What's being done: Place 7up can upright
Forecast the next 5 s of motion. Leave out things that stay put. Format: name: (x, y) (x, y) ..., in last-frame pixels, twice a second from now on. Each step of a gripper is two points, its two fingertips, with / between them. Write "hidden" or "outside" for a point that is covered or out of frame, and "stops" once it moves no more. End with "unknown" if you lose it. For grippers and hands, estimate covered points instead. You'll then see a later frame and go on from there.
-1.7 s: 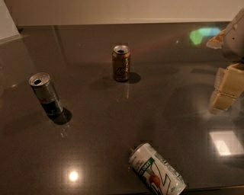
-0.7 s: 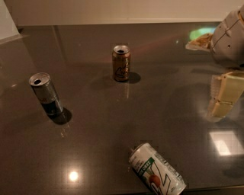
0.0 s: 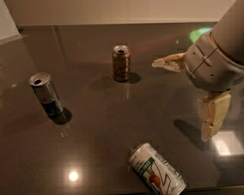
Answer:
robot gripper: (152, 65)/(204, 141) (134, 80)/(204, 148) (120, 97)/(203, 146) (112, 109)/(204, 141) (107, 111)/(202, 138) (102, 115)/(200, 138) (99, 123)/(201, 141) (100, 133)/(202, 147) (106, 155)/(205, 158) (113, 172)/(206, 165) (117, 178)/(207, 166)

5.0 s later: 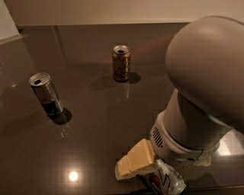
white and green 7up can: (157, 173) (157, 173) (157, 173) (158, 173) (157, 170) (154, 163) (147, 155) (137, 147) (132, 138) (130, 132) (128, 131)
robot gripper: (117, 178)/(207, 166) (118, 185)/(205, 165) (129, 190)/(196, 171) (139, 189)/(186, 174) (141, 182)/(179, 173) (137, 172)/(174, 170) (130, 157)/(166, 165) (120, 145)/(153, 161) (115, 131)/(145, 154) (113, 121)/(139, 148) (112, 120)/(138, 148)

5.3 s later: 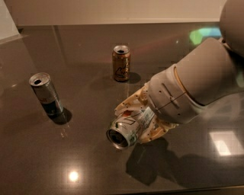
white and green 7up can: (131, 125) (140, 115) (146, 102) (146, 88) (144, 74) (142, 71) (138, 75) (137, 73) (136, 73) (134, 75) (128, 80)
robot gripper: (116, 113)/(139, 142) (126, 102)/(147, 132) (135, 88)/(152, 120) (138, 73)/(149, 106) (140, 58)/(145, 94) (142, 55)/(141, 91) (143, 58)/(135, 94) (143, 54)/(134, 91) (142, 54)/(133, 91) (139, 56)/(131, 93) (134, 62)/(124, 97)

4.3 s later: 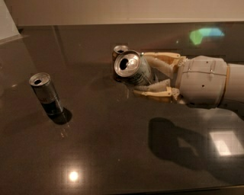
white and green 7up can: (136, 73) (130, 78) (124, 84) (118, 91) (113, 103) (108, 114) (109, 120) (113, 122) (117, 119) (118, 115) (119, 113)
robot gripper: (141, 54)/(133, 92) (136, 60)/(126, 96) (131, 65)/(120, 100) (126, 72)/(114, 106) (121, 84)/(108, 117) (116, 96)/(102, 127) (118, 103)/(102, 131) (122, 107)/(104, 131) (127, 107)/(106, 125) (129, 104)/(106, 121) (130, 102)/(107, 118)

